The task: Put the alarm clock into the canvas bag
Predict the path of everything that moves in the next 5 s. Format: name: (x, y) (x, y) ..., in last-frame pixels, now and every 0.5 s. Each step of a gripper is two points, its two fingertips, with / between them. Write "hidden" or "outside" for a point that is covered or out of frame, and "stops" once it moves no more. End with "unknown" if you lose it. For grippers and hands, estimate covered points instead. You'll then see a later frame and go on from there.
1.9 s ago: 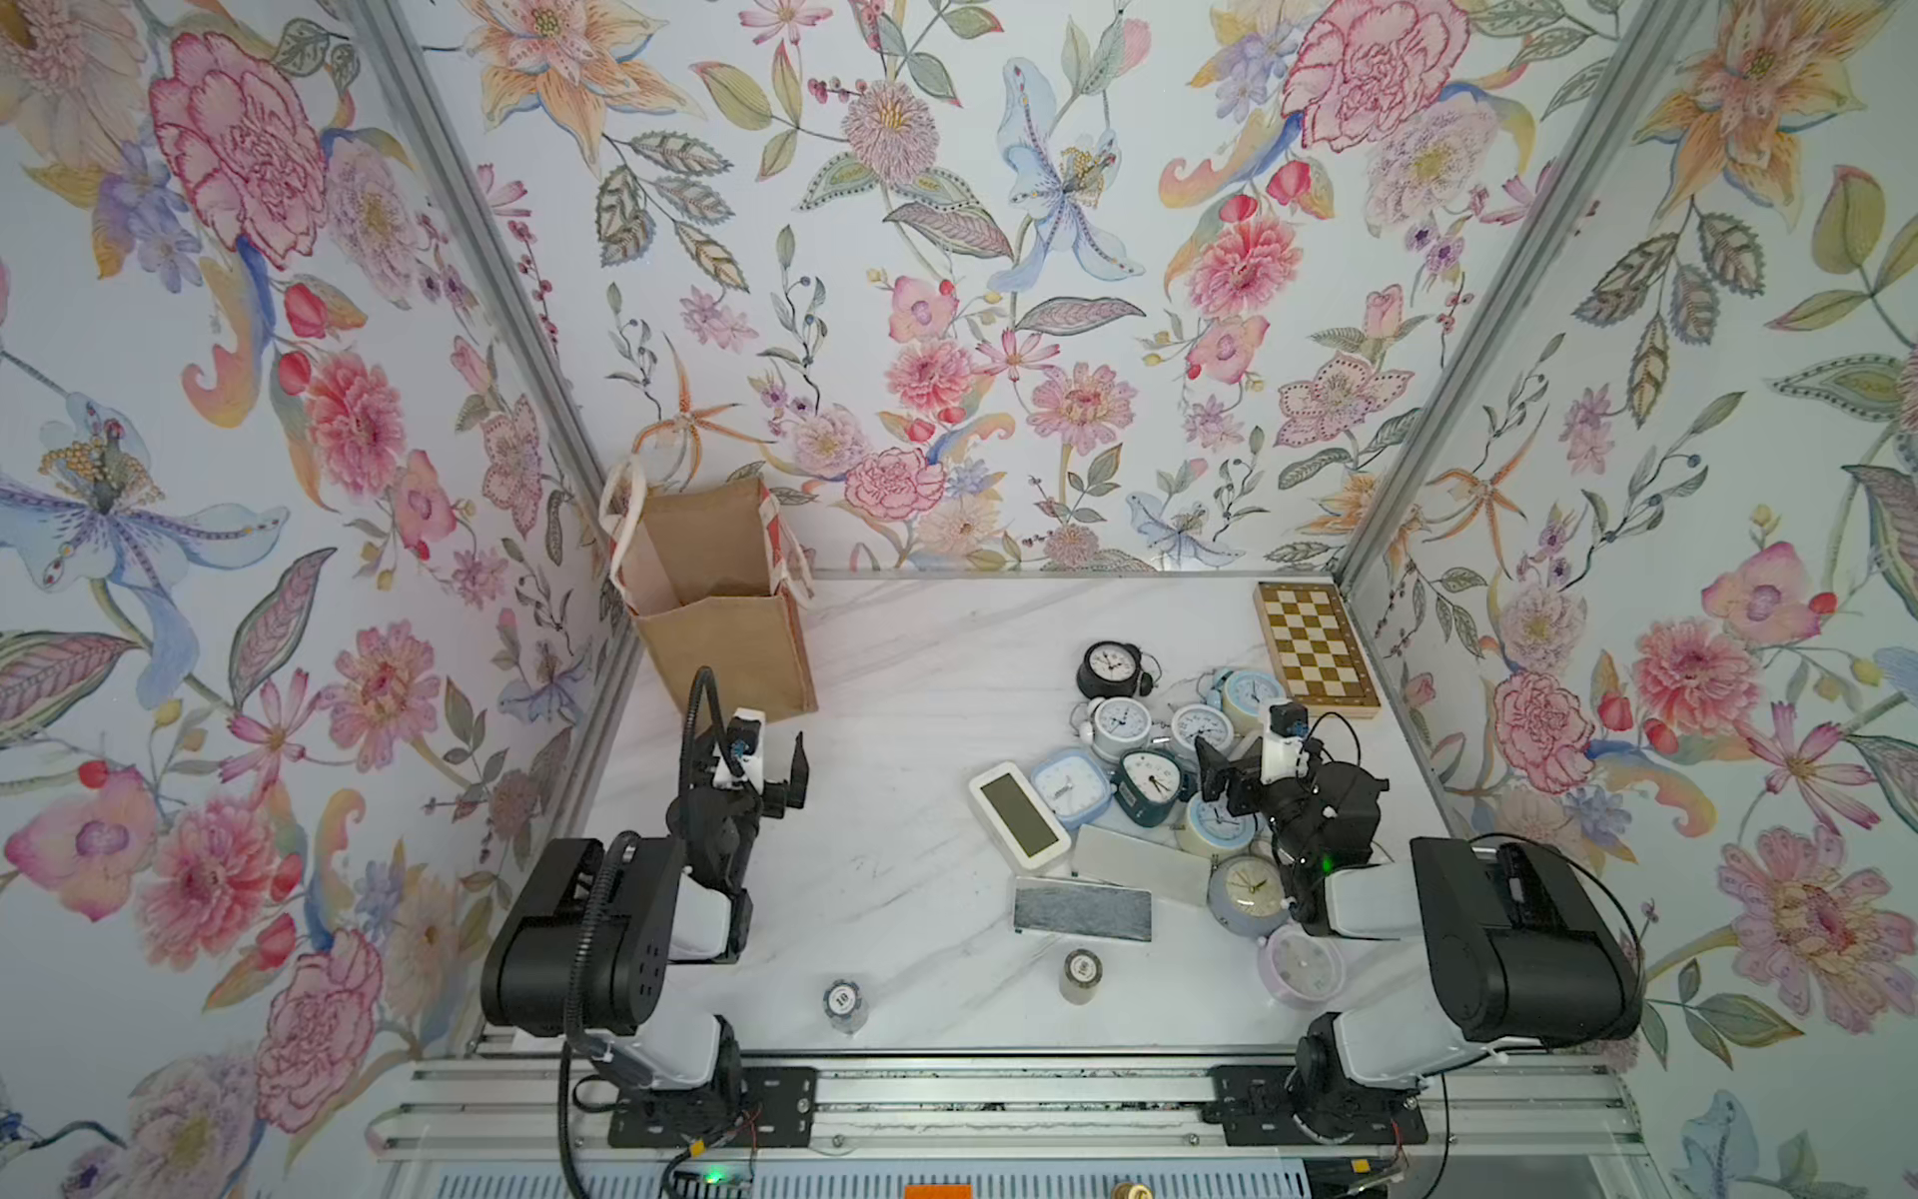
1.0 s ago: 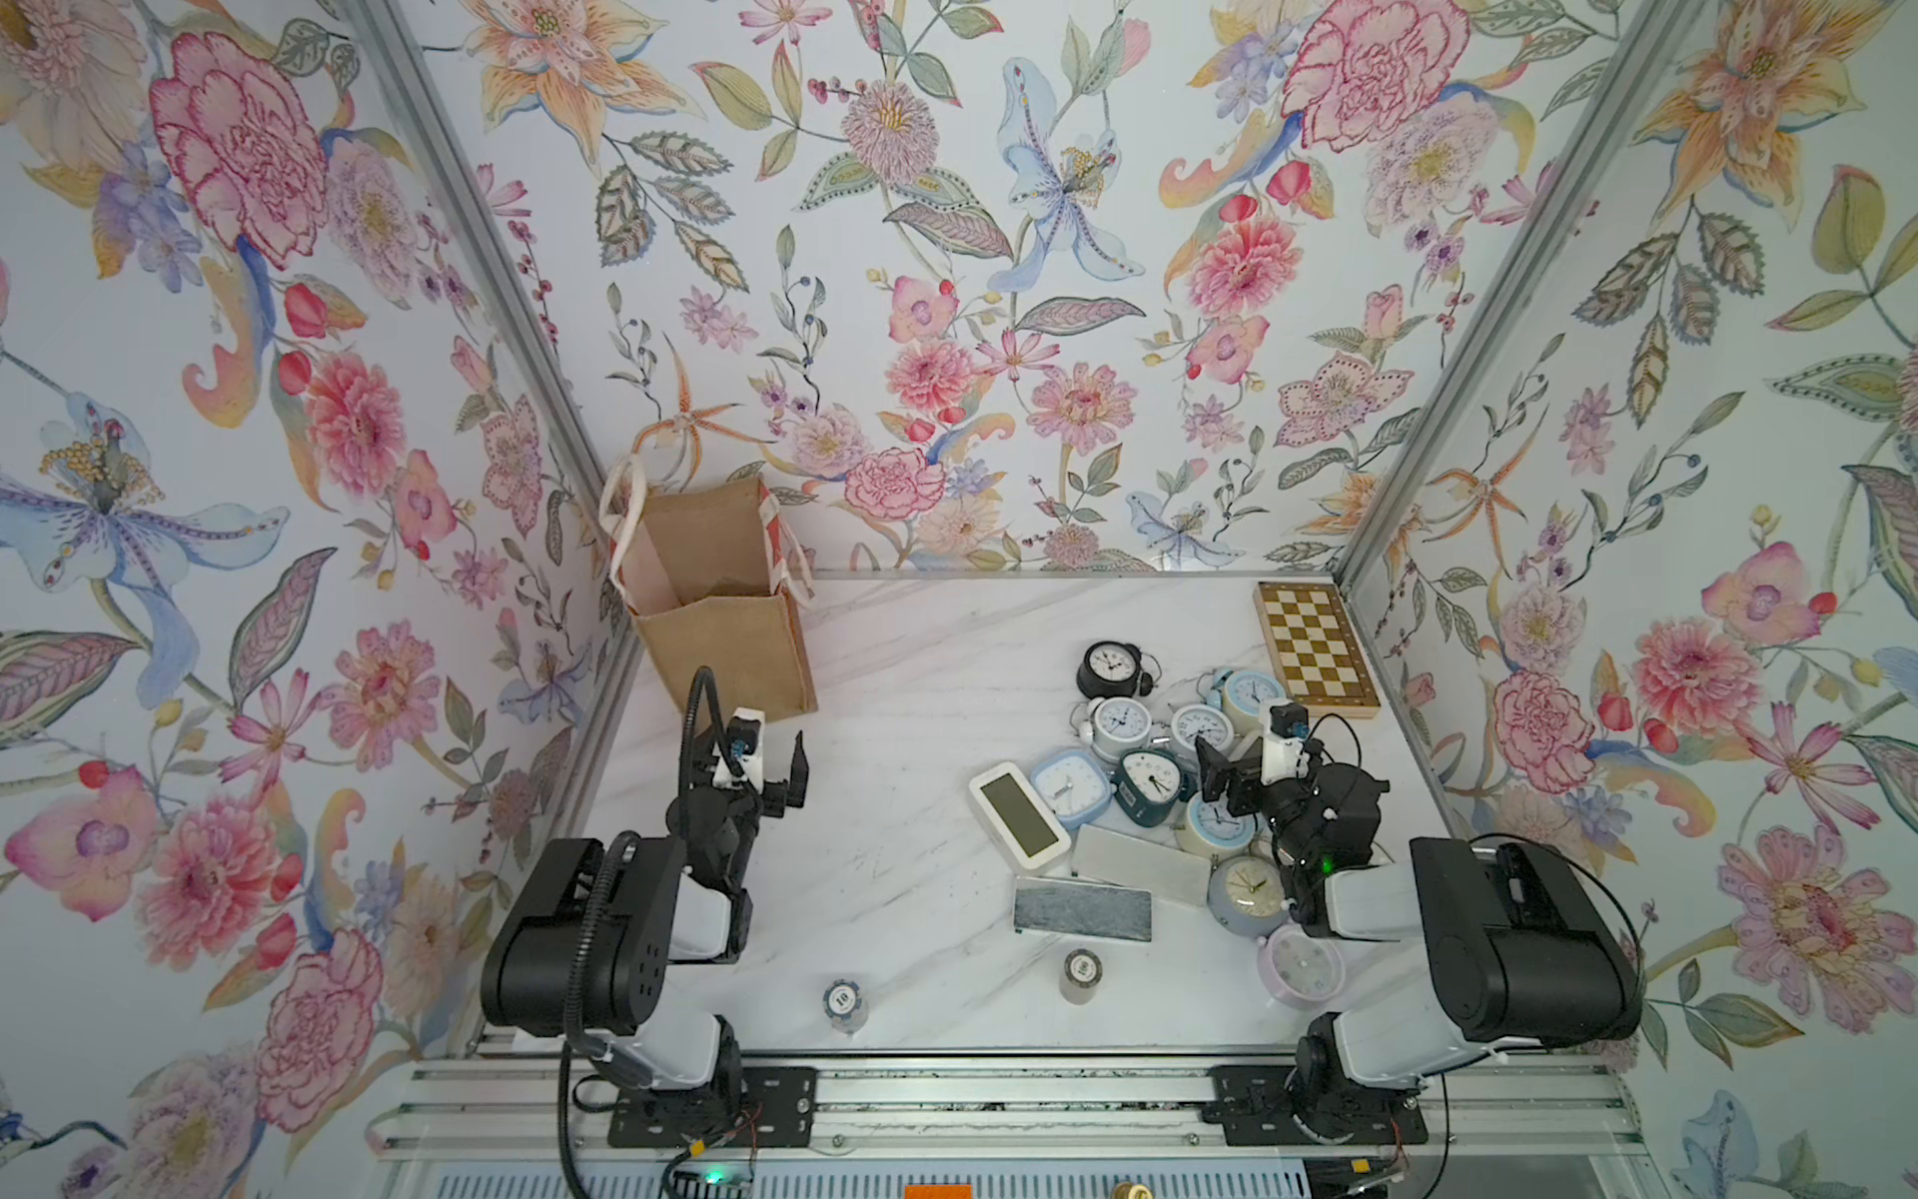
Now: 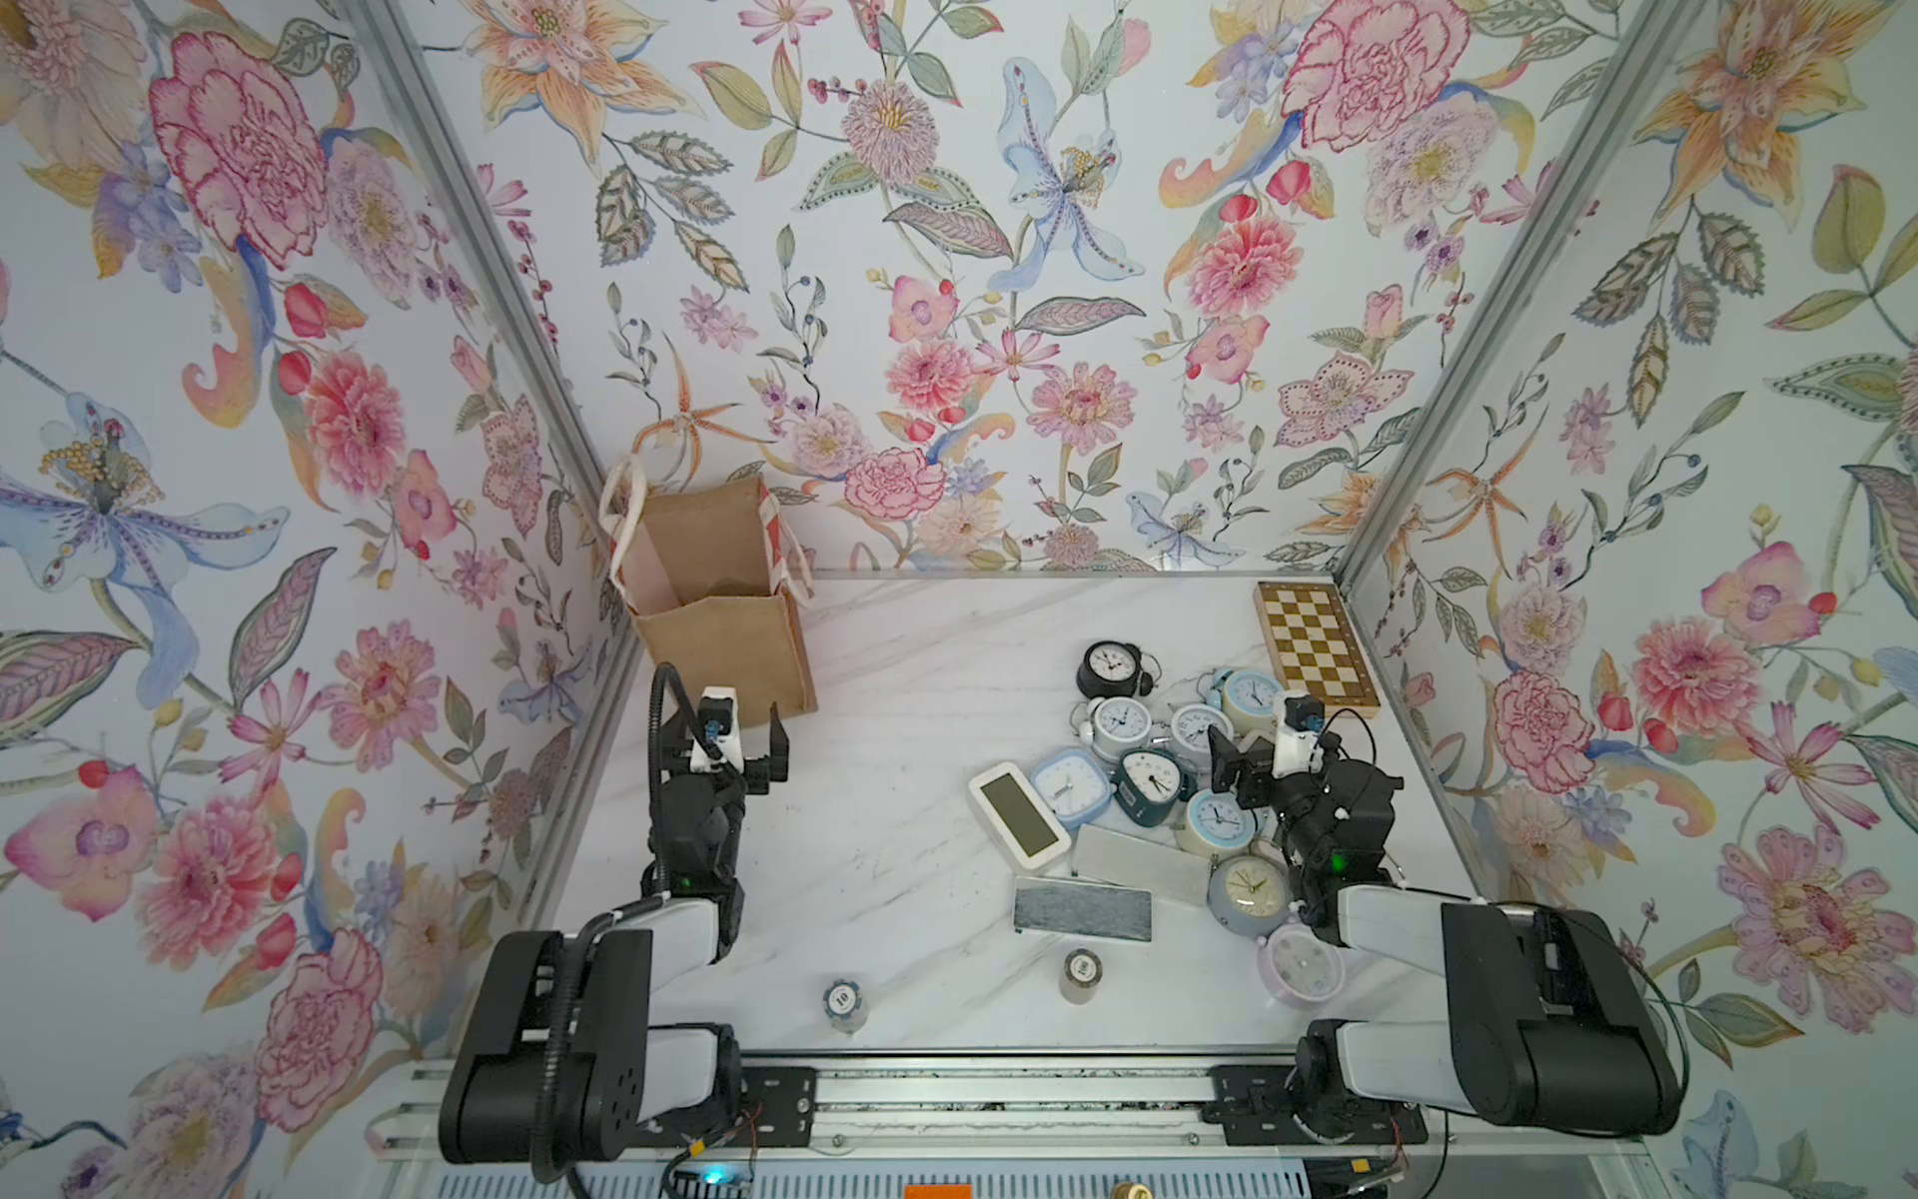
brown canvas bag: (716, 602) (716, 602) (716, 602) (716, 602) (716, 602) (716, 602) (748, 617) (794, 642) (829, 707) (827, 740) (827, 737)
robot's left gripper: (691, 704)/(772, 707) (701, 609)/(777, 611) (705, 478)/(783, 481) (668, 496)/(741, 500) (515, 503)/(599, 488) (567, 546)/(630, 533) (638, 575)/(641, 574) (732, 614)/(733, 614) (760, 662)/(760, 662) stops
robot's right gripper: (1211, 730)/(1284, 720) (1201, 699)/(1274, 687) (1112, 719)/(1176, 690) (1090, 731)/(1152, 696) (1092, 740)/(1154, 701) (1083, 737)/(1144, 696) (1081, 718)/(1147, 678) (1089, 674)/(1160, 650) (1081, 662)/(1146, 645) (967, 647)/(1010, 639) (898, 675)/(911, 673)

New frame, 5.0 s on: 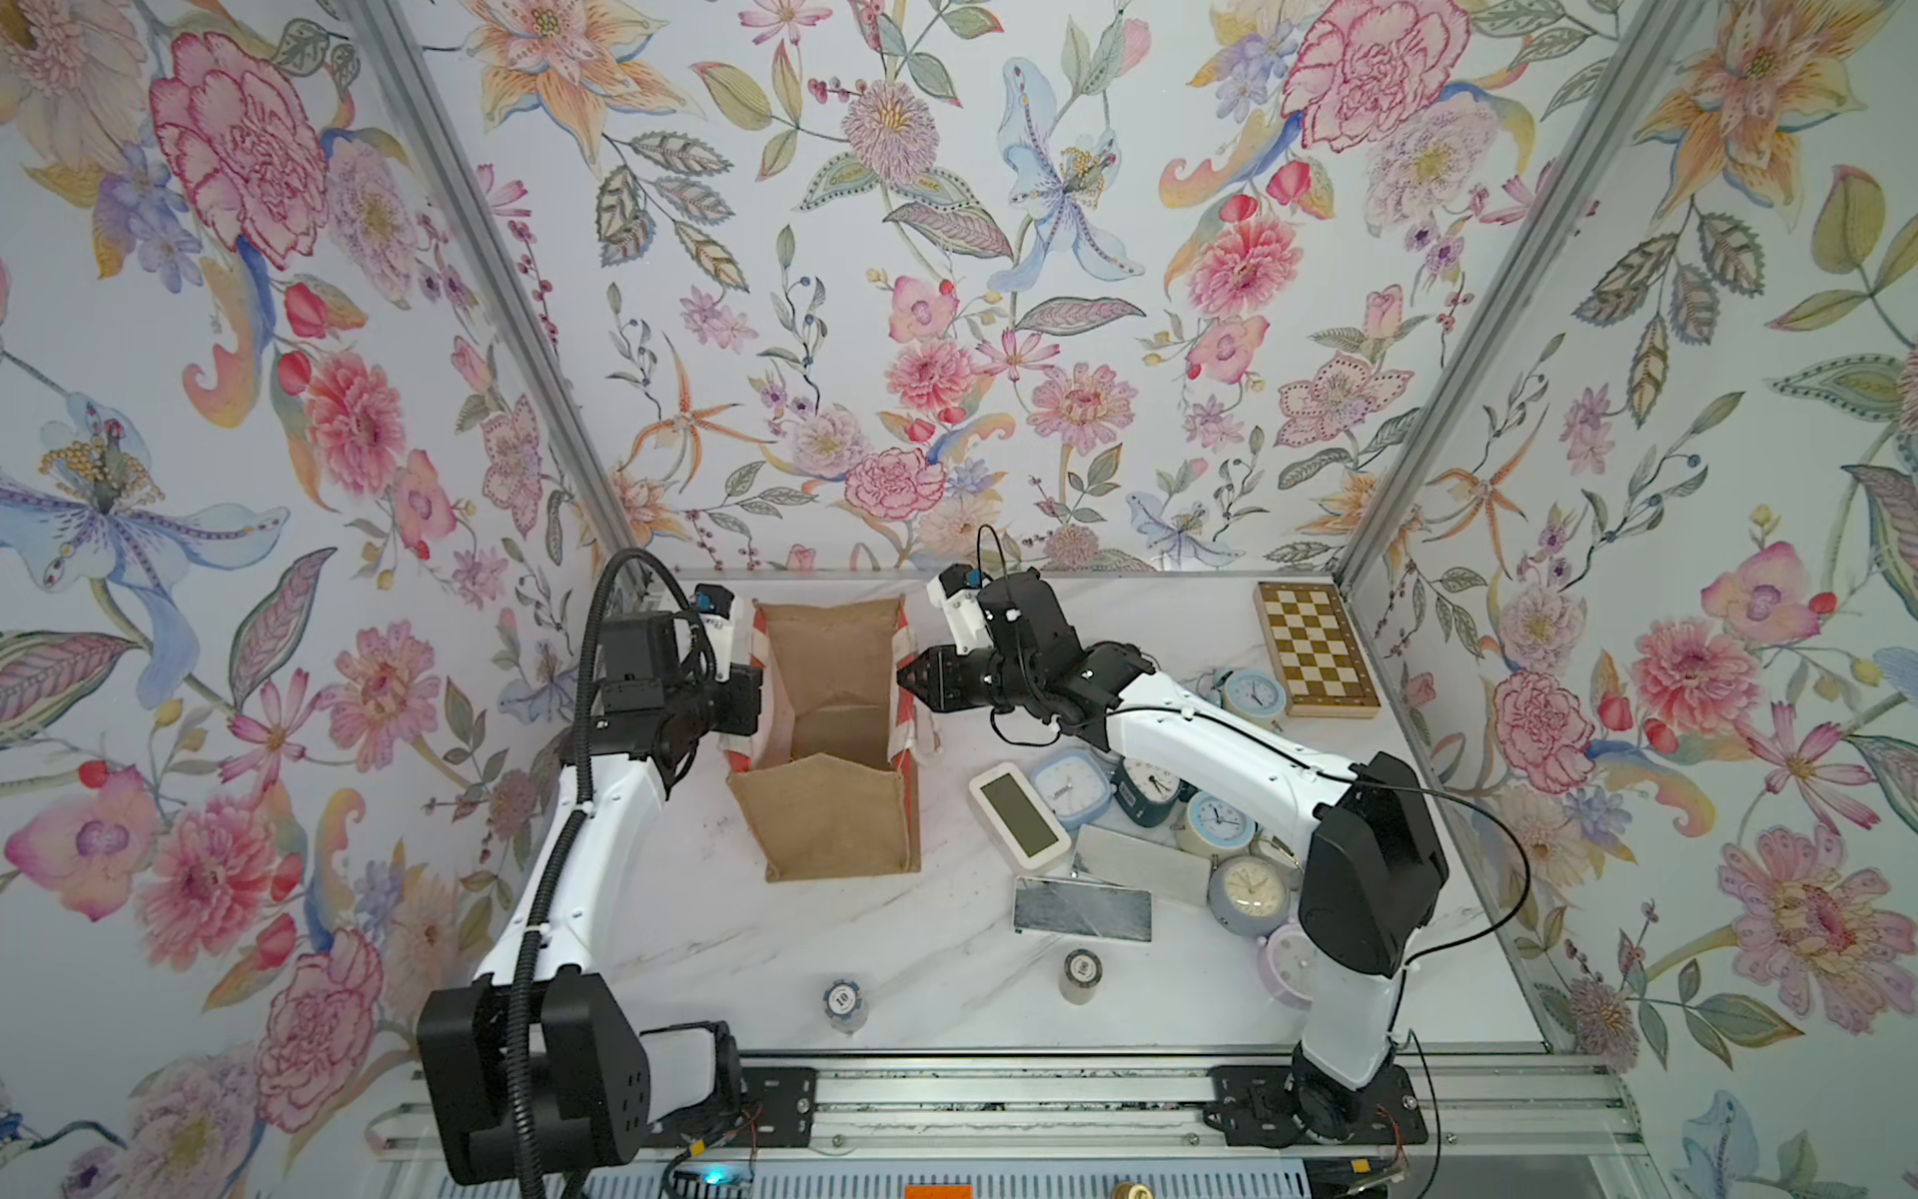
brown canvas bag: (827, 737) (852, 758) (860, 784) (860, 796) (860, 797) (854, 791) (858, 783) (861, 774) stops
robot's left gripper: (757, 677)/(758, 677) (784, 692)/(785, 692) (791, 719)/(793, 719) (780, 727)/(805, 732) (758, 662)/(799, 670) (795, 653)/(796, 653) (798, 649)/(798, 649) (793, 628)/(807, 631) (775, 640)/(809, 647) (790, 664)/(794, 665) (784, 657)/(789, 658)
robot's right gripper: (898, 675)/(911, 673) (936, 699)/(937, 699) (952, 743)/(953, 743) (959, 752)/(967, 750) (982, 719)/(1018, 713) (997, 719)/(1029, 715) (942, 708)/(954, 708) (956, 682)/(957, 682) (951, 685)/(953, 685) (947, 689)/(949, 689) (981, 679)/(1000, 678)

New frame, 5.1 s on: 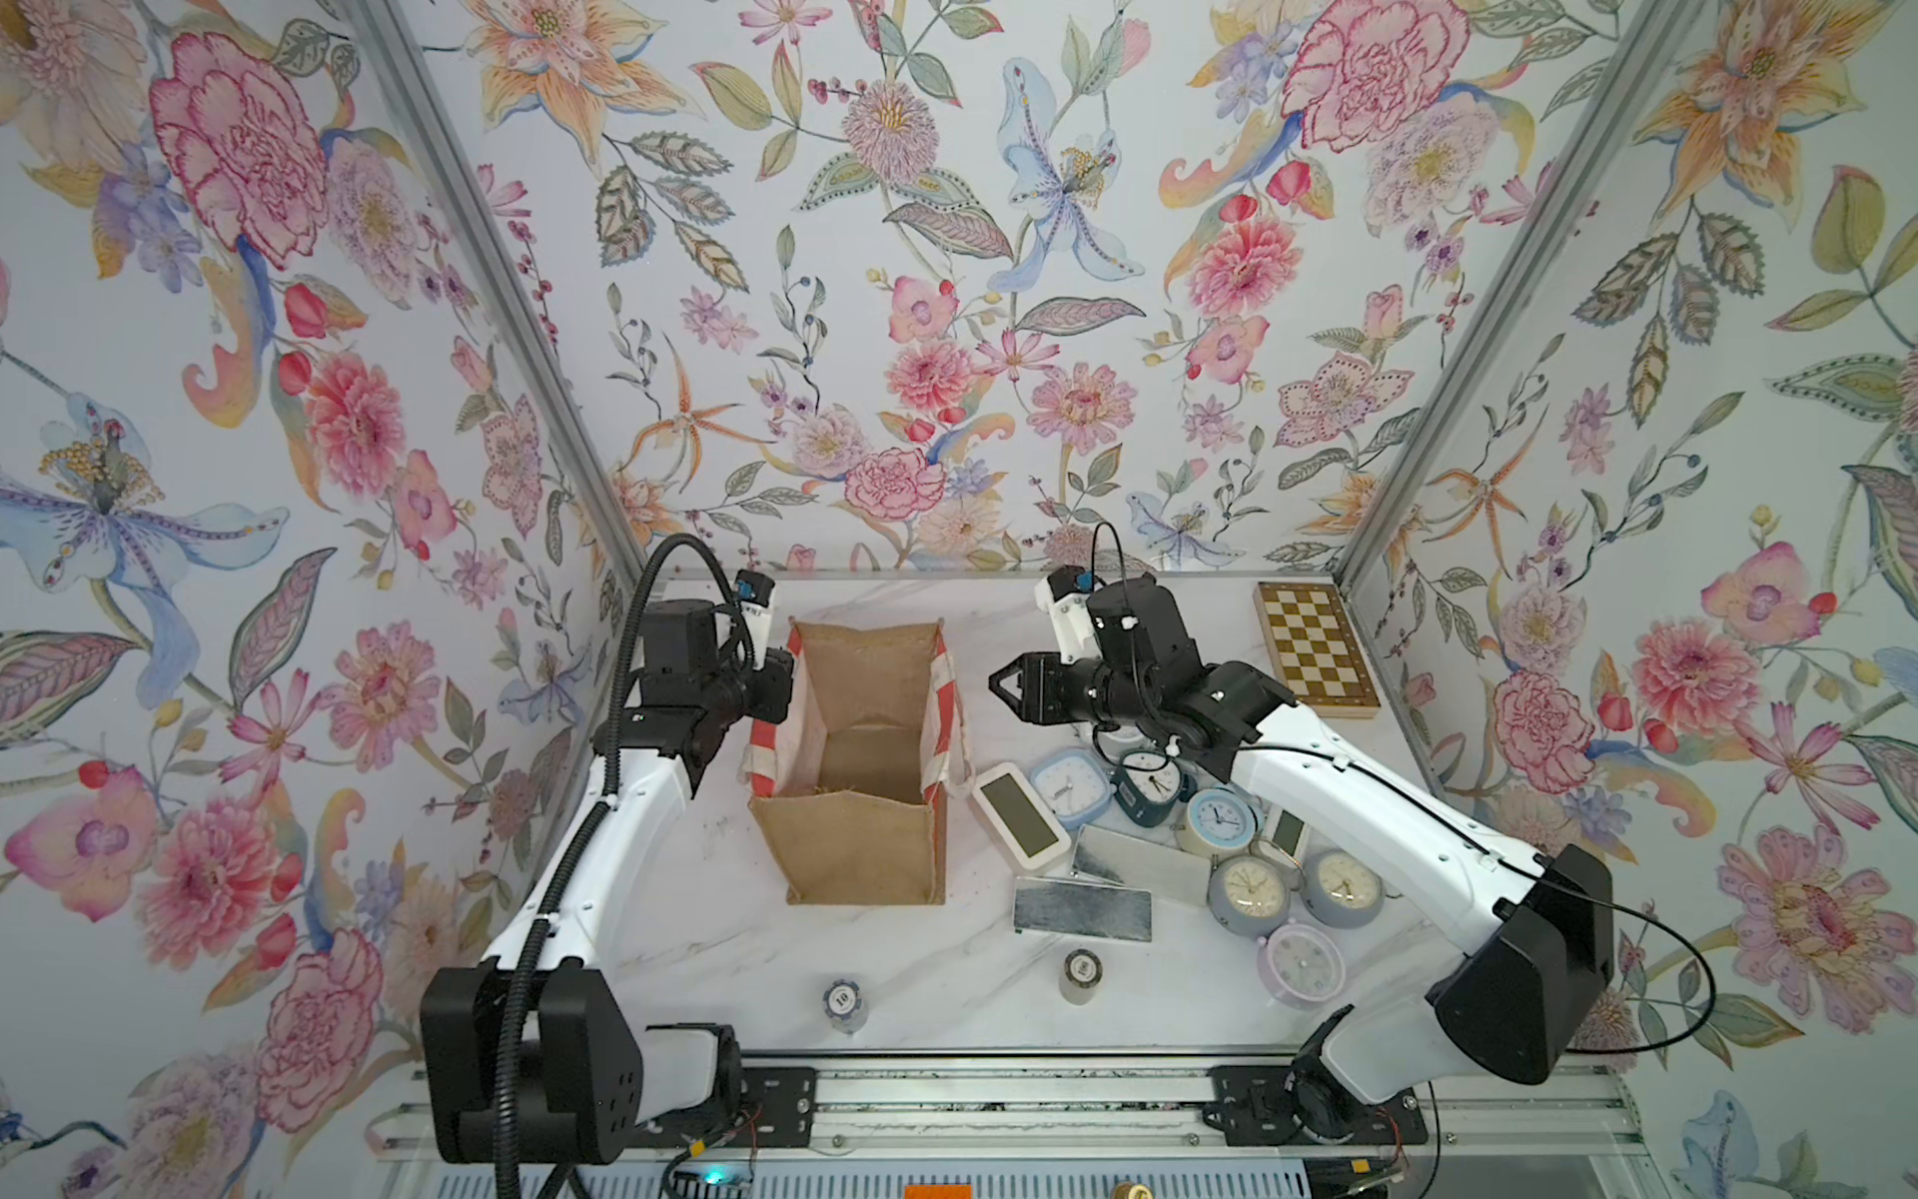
white digital alarm clock: (1019, 812) (1019, 812) (1019, 812) (1019, 812) (1019, 814) (1019, 820) (1021, 821) (1024, 819) (1037, 763) (1014, 661) (947, 635)
robot's right gripper: (990, 682)/(1017, 680) (1002, 779)/(1033, 769) (979, 798)/(1024, 779) (967, 791)/(1017, 770) (969, 820)/(1021, 796) (989, 837)/(1039, 814) (990, 838)/(1040, 814) (993, 835)/(1039, 814) (1007, 777)/(1056, 757) (995, 681)/(1047, 656) (898, 642)/(937, 593)

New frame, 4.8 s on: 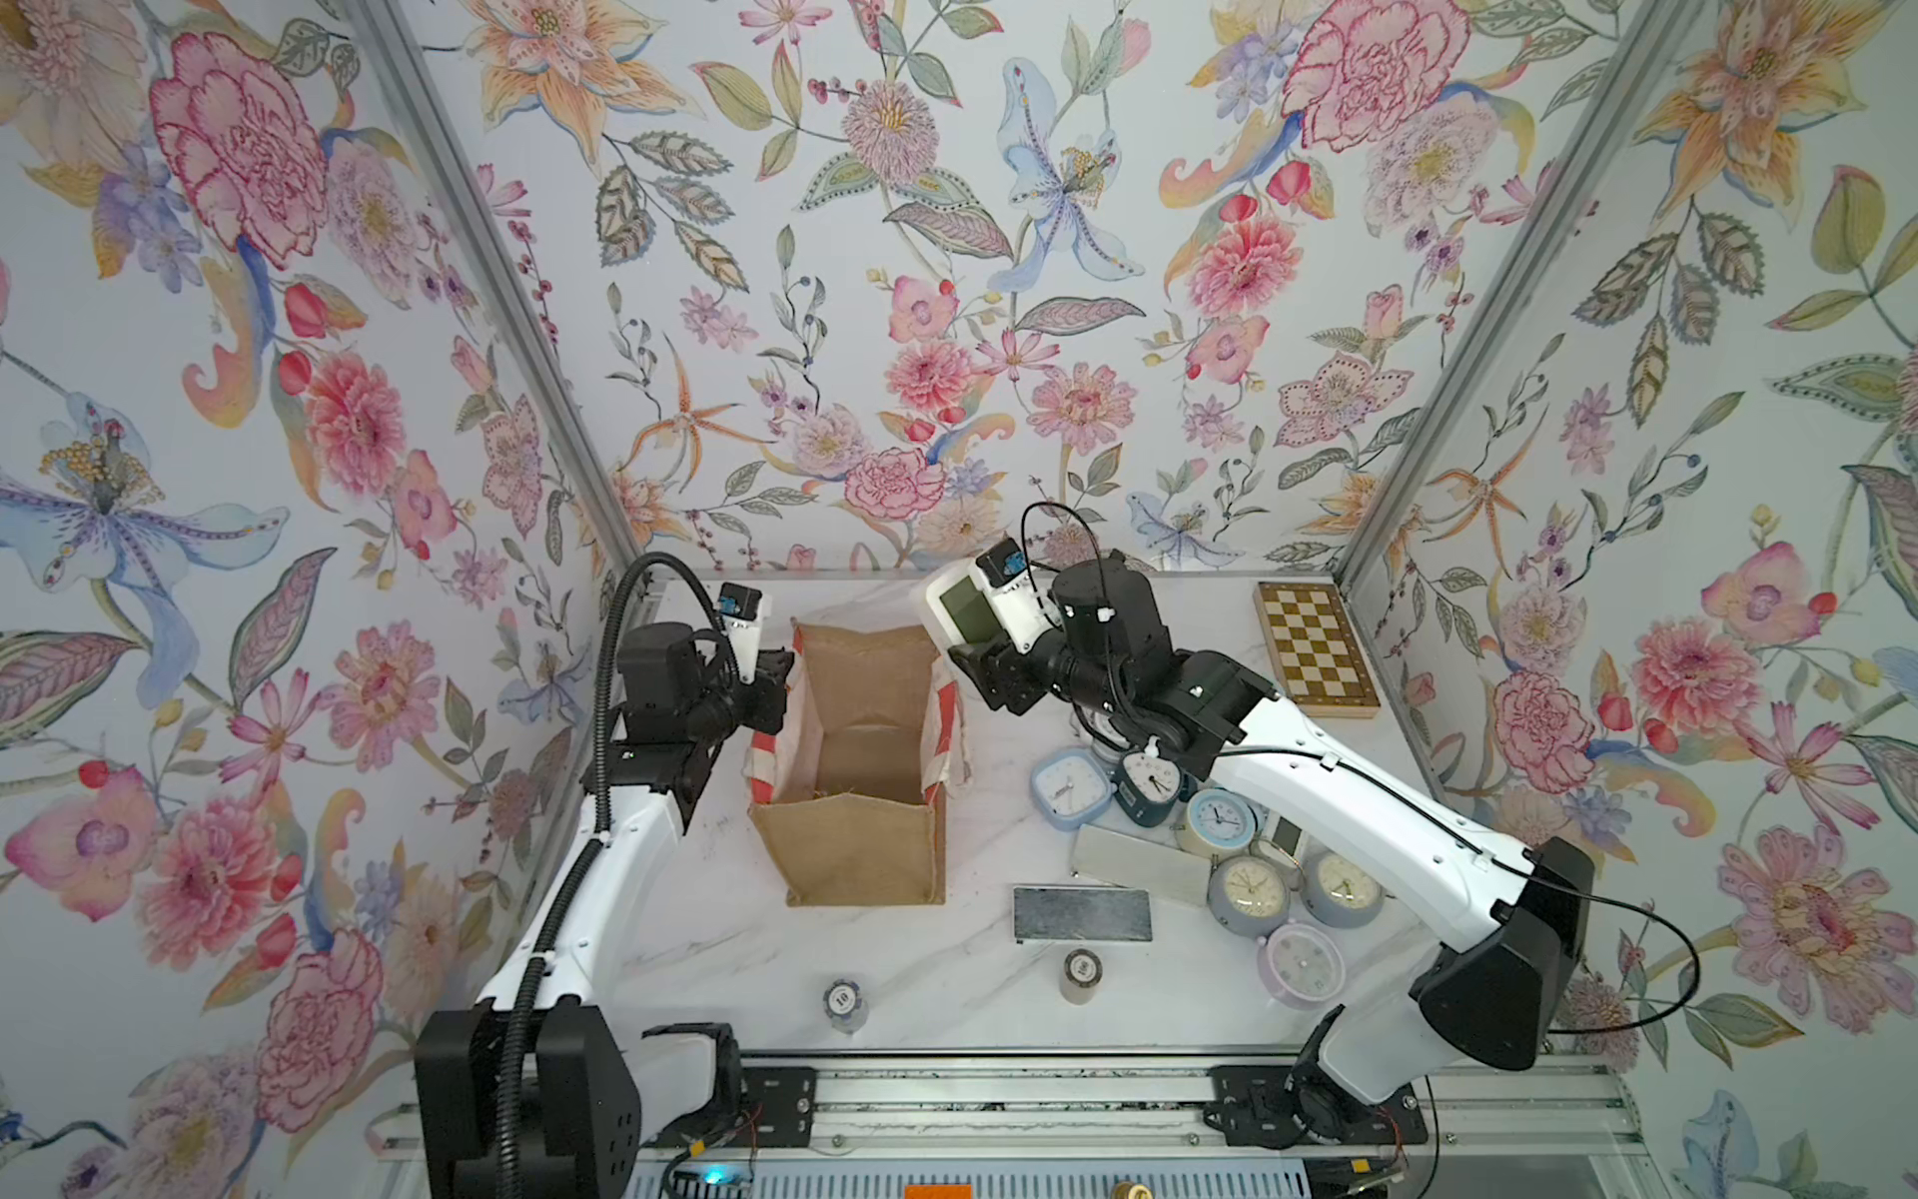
white digital alarm clock: (974, 620) (916, 651) (867, 682) (873, 720) (878, 752) stops
robot's right gripper: (955, 651)/(1002, 615) (856, 677)/(880, 621) (863, 716)/(870, 659) (873, 745)/(874, 692) (882, 777)/(881, 727) (877, 771)/(879, 710) (877, 748)/(884, 680) (940, 776)/(952, 707) (1050, 839)/(1063, 770) (1070, 919)/(1064, 860) (1049, 942)/(1042, 875)

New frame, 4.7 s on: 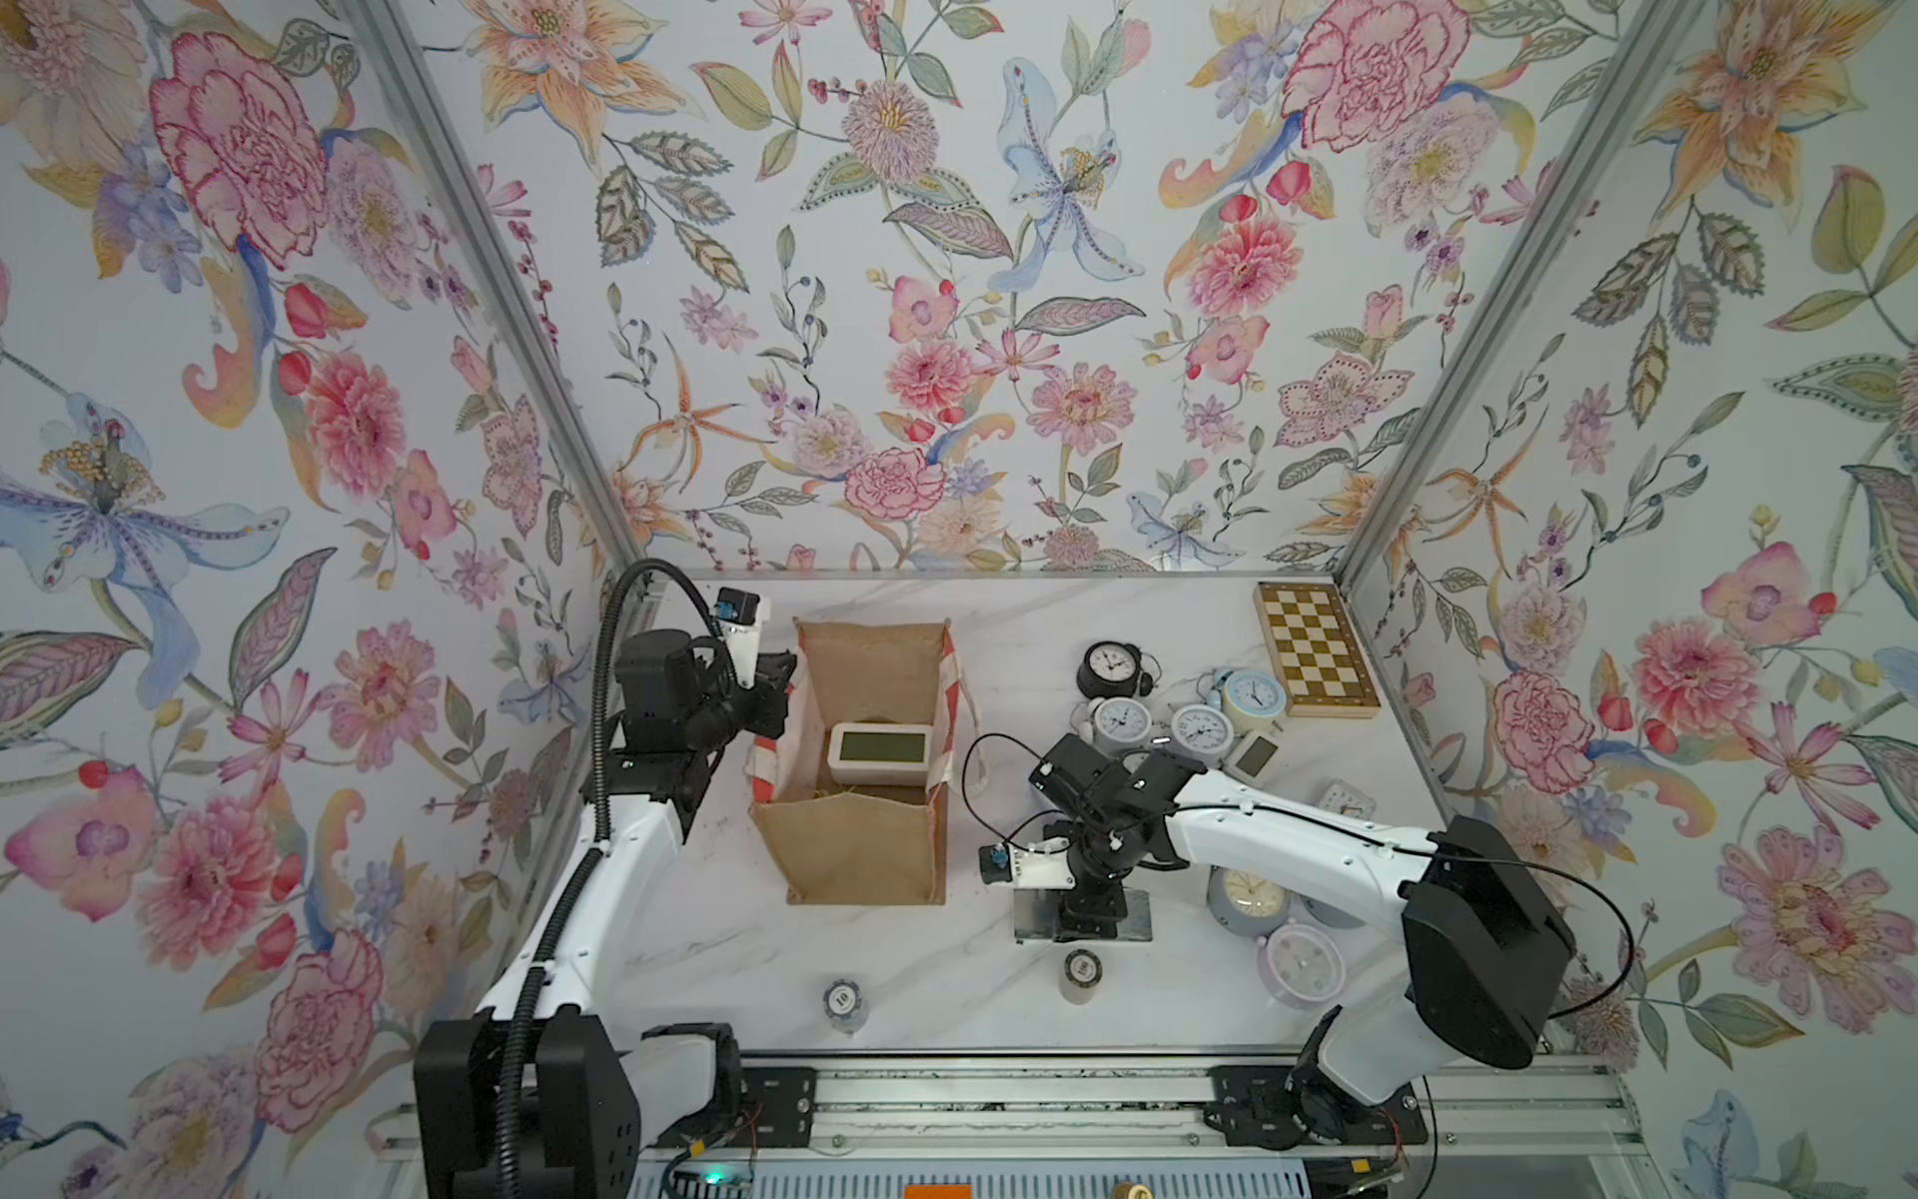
gray mirrored rectangular clock: (1082, 911) (1082, 913) (1082, 914) (1084, 912) (1076, 873) (1024, 789) (948, 690) (904, 664) (883, 688) (881, 719) (889, 734)
robot's right gripper: (1059, 938)/(1051, 875) (1046, 944)/(1040, 880) (1046, 943)/(1043, 886) (1046, 935)/(1044, 888) (1038, 897)/(1039, 848) (996, 787)/(1006, 733) (915, 679)/(930, 623) (837, 685)/(844, 632) (847, 719)/(847, 671) (857, 746)/(853, 702) (864, 746)/(862, 700)

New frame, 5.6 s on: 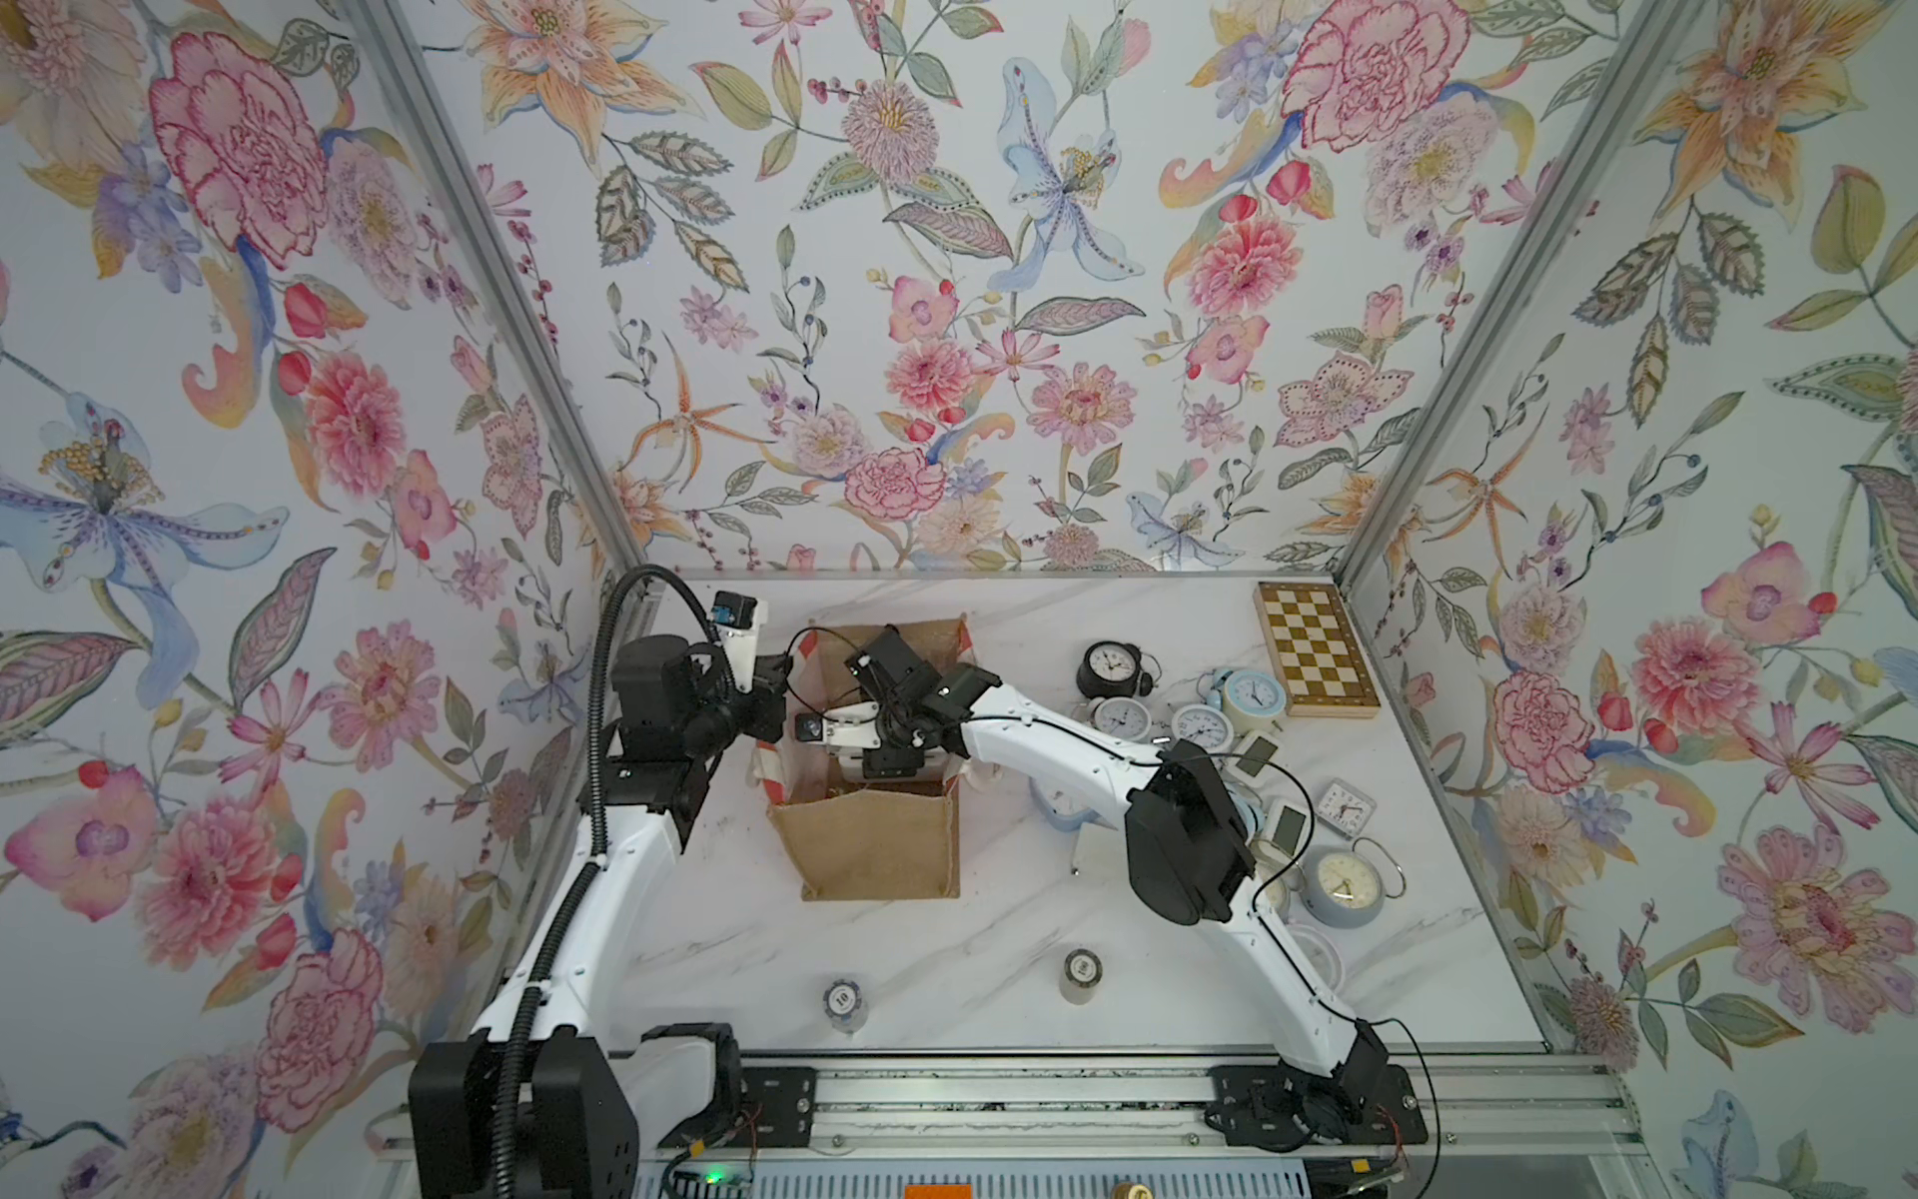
robot's right gripper: (870, 760)/(868, 704) (859, 750)/(859, 686) (927, 740)/(934, 674) (1037, 807)/(1051, 750) (1084, 861)/(1099, 811) (1108, 878)/(1124, 829) (1117, 894)/(1130, 845) (1123, 894)/(1133, 849) (1123, 893)/(1132, 851) (1111, 889)/(1119, 846) (1077, 831)/(1088, 787)

